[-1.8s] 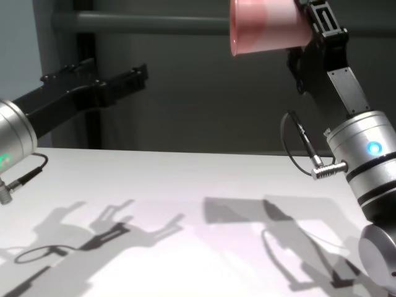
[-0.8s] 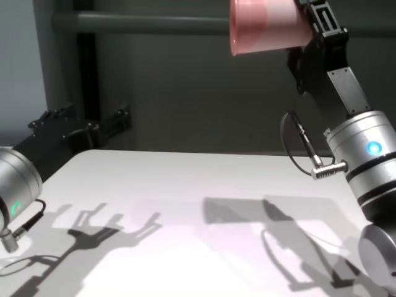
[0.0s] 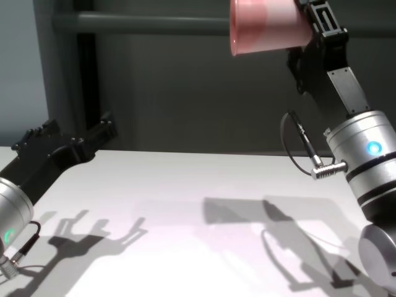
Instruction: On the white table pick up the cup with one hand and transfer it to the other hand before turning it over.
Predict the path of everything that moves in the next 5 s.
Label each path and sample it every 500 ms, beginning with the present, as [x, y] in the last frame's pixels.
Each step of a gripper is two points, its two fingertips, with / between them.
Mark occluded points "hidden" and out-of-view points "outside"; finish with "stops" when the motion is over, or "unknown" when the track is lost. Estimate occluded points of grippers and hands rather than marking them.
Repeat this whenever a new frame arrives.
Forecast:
pink plastic cup: [270, 24] [270, 24] [270, 24] [269, 39] [263, 55] [236, 76] [210, 92] [202, 105] [207, 149] [215, 185] [213, 197]
robot's right gripper: outside/[275, 35] outside/[275, 35] outside/[282, 29] outside/[293, 24] [258, 23]/[280, 45] [221, 50]/[252, 59] [192, 67]/[226, 68] [184, 89]/[217, 87] [190, 137]/[222, 132] [197, 170]/[228, 162] [192, 177]/[227, 168]

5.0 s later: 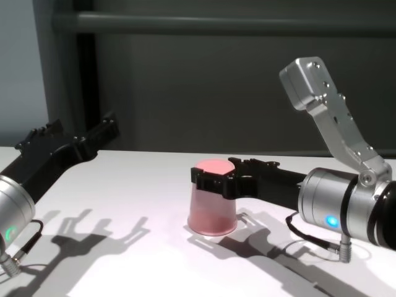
robot's right gripper: [192, 177]/[227, 168] [185, 162]/[227, 153] [198, 123]/[242, 116] [247, 115]/[293, 107] [297, 120]/[346, 112] [310, 126]/[361, 119] [311, 133]/[361, 128] [314, 142]/[365, 137] stops

